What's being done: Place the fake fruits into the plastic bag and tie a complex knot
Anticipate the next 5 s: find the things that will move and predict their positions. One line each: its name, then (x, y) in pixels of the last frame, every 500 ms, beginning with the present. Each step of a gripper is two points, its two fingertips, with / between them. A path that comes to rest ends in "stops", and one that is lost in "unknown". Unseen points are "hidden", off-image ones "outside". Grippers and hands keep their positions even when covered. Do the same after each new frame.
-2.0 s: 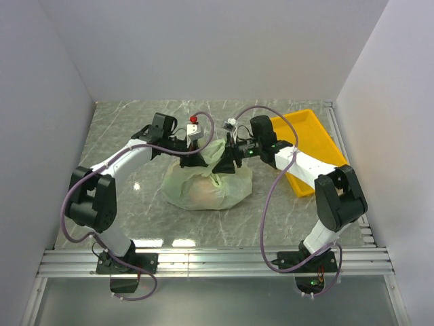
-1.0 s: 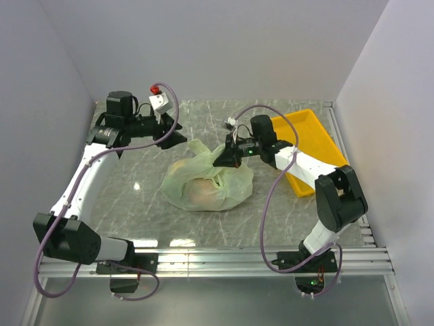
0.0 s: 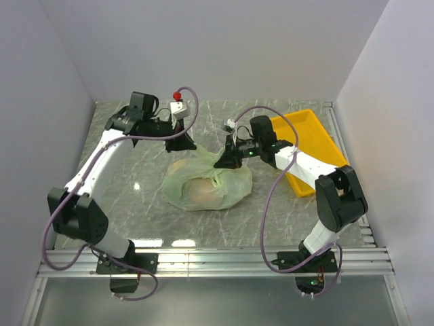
pale green plastic bag with fake fruits: (207, 182) (211, 181) (214, 180) (218, 179) (218, 178) (214, 179) (210, 180) (209, 182) (212, 184) stops
robot's left gripper: (197, 147)/(197, 147) (208, 181)/(208, 181) (215, 177)/(215, 177) (223, 169)/(223, 169) (223, 168)/(223, 168) (222, 166)/(222, 166) (212, 173)/(212, 173) (211, 178)/(211, 178) (223, 176)/(223, 176) (224, 176)/(224, 176) (222, 179)/(222, 179)
robot's right gripper: (214, 166)/(214, 165) (211, 162)/(211, 162) (216, 167)/(216, 167) (218, 170)/(219, 169) (241, 145)/(246, 141) (236, 182)/(241, 181) (224, 193)/(227, 191) (227, 161)/(230, 159) (219, 183)/(224, 180) (208, 173)/(213, 173) (208, 171)/(213, 170)

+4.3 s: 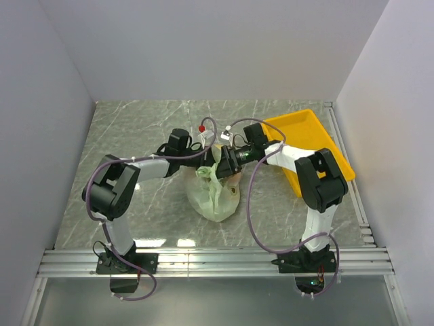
robot's left gripper: (226, 176)/(226, 176) (223, 177)/(223, 177) (222, 183)/(222, 183) (222, 183)/(222, 183) (220, 181)/(220, 181) (220, 179)/(220, 179) (220, 180)/(220, 180) (215, 179)/(216, 179) (219, 178)/(219, 178) (218, 178)/(218, 178) (178, 138)/(184, 148)
robot's right gripper: (211, 178)/(216, 177) (205, 172)/(209, 172) (222, 167)/(227, 165) (216, 170)/(218, 169) (222, 166)/(226, 164) (224, 181)/(228, 178) (221, 177)/(221, 177) (222, 178)/(222, 178) (219, 178)/(220, 177) (218, 178)/(218, 178) (221, 175)/(221, 175)

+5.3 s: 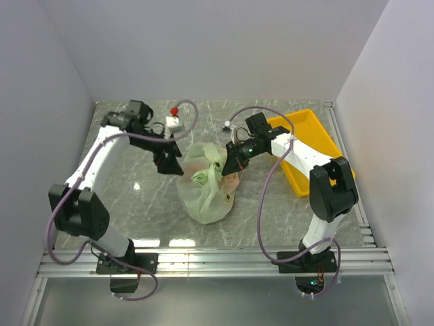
pale green plastic bag with fake fruits: (207, 182) (206, 179) (205, 175) (201, 174) (191, 177) (191, 176) (191, 174) (192, 166) (191, 171) (193, 166) (193, 154)
robot's left gripper: (182, 156)/(184, 173) (203, 167)/(206, 181) (192, 169)/(192, 169) (168, 164)/(168, 164) (152, 161)/(168, 169) (148, 154)/(162, 166) (152, 163)/(155, 167) (149, 158)/(149, 158) (147, 167)/(147, 167) (149, 165)/(149, 165) (147, 149)/(147, 149)
robot's right gripper: (222, 174)/(222, 174) (223, 176)/(223, 176) (237, 173)/(237, 173) (250, 165)/(250, 165) (248, 174)/(256, 163) (220, 177)/(224, 160) (220, 175)/(220, 175) (227, 155)/(227, 155) (228, 163)/(228, 163) (233, 165)/(233, 165) (235, 149)/(235, 149)

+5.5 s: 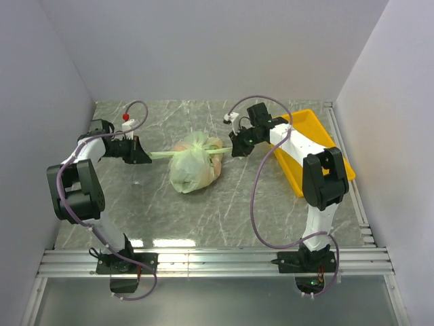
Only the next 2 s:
pale green plastic bag with fake fruits: (195, 162) (197, 165) (200, 165) (205, 165) (207, 165)
robot's left gripper: (149, 161)/(149, 161) (151, 166)/(151, 166) (139, 162)/(147, 165) (135, 121)/(153, 128) (155, 128)/(175, 129)
robot's right gripper: (236, 156)/(236, 156) (238, 164)/(238, 164) (259, 168)/(267, 161) (247, 135)/(262, 125) (218, 133)/(234, 127)

